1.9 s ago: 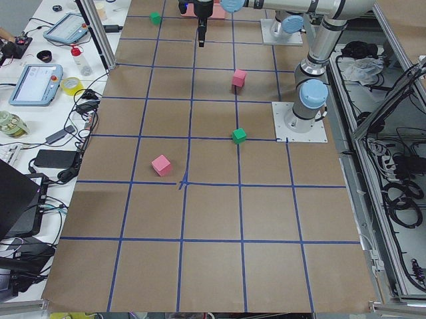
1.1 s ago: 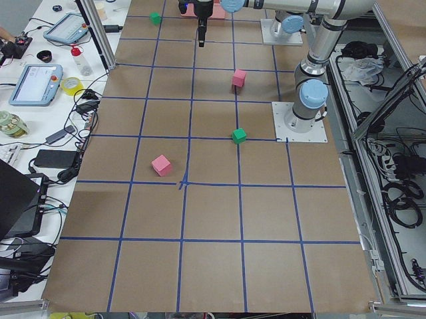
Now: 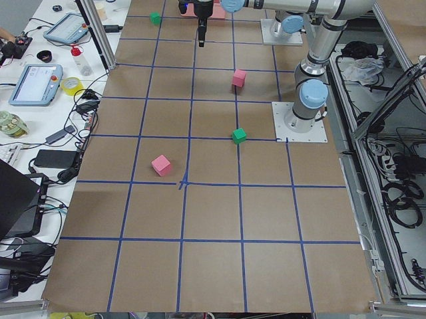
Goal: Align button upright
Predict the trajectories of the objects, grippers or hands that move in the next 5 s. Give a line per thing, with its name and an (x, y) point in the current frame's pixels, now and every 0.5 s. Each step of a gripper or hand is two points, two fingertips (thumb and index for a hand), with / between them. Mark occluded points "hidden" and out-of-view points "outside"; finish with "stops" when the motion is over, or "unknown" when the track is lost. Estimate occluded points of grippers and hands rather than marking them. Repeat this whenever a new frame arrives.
robot's right gripper: outside outside outside outside outside outside outside (205, 4)/outside (207, 7)/outside (207, 6)/(207, 3) outside

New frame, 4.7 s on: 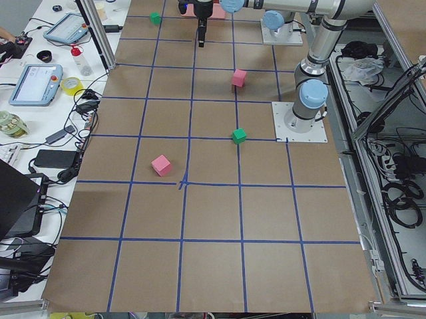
yellow-capped push button: hidden hidden hidden hidden (172, 49) (174, 57) (175, 67) stops
person's hand: (13, 43)/(17, 40) (13, 43)/(17, 40) (13, 43)/(17, 40) (13, 43)/(17, 40) (13, 43)/(17, 40) (13, 43)/(17, 40) (13, 43)/(17, 40) (13, 43)/(17, 40) (16, 37)/(20, 35) (28, 7)/(32, 9) (29, 3)/(34, 5)
robot's right gripper: (207, 3)/outside outside outside (184, 16)/(185, 12) (177, 47)/(179, 43) (177, 67)/(179, 63) (179, 71)/(181, 67) (180, 72)/(182, 67) (181, 64)/(183, 55) (188, 40)/(189, 30) (193, 17)/(193, 8)

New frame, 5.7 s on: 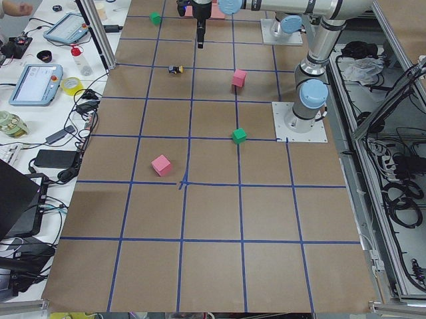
yellow-capped push button: (176, 69) (176, 69) (176, 69) (176, 69) (176, 69) (176, 69) (175, 69) (175, 68) (171, 63) (178, 58) (184, 54)
person's hand: (28, 5)/(32, 7) (23, 18)/(27, 19) (17, 31)/(22, 30) (14, 41)/(18, 39) (15, 40)/(20, 35) (16, 38)/(22, 32) (15, 39)/(20, 35) (13, 42)/(18, 39) stops
robot's left gripper: (201, 49)/(201, 37) (192, 54)/(193, 42) (187, 66)/(189, 54) (185, 73)/(187, 62) (184, 77)/(186, 67) (183, 75)/(184, 64) (181, 73)/(182, 67) (179, 70)/(181, 66) (175, 63)/(176, 59) (182, 58)/(183, 53) (192, 52)/(189, 47)

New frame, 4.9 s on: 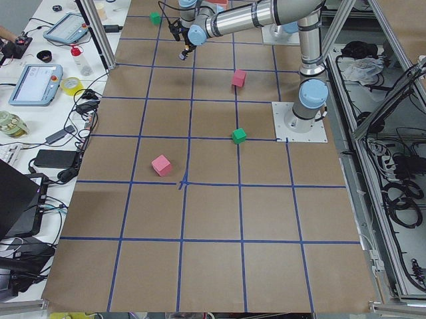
yellow-capped push button: (184, 54) hidden hidden hidden hidden (196, 62) stops
person's hand: (13, 42)/(18, 39) (13, 42)/(18, 39) (13, 42)/(18, 39) (13, 42)/(18, 39) (13, 42)/(18, 39) (16, 40)/(20, 38) (25, 34)/(29, 33) (33, 28)/(39, 28) (39, 27)/(46, 28) stops
robot's left gripper: (190, 53)/(187, 47) (196, 51)/(191, 48) (199, 56)/(194, 53) (199, 58)/(194, 54) (196, 59)/(184, 50) (187, 61)/(179, 48) (186, 64)/(186, 50) (202, 54)/(202, 40) (206, 47)/(207, 34) (201, 49)/(202, 35) (193, 52)/(195, 41)

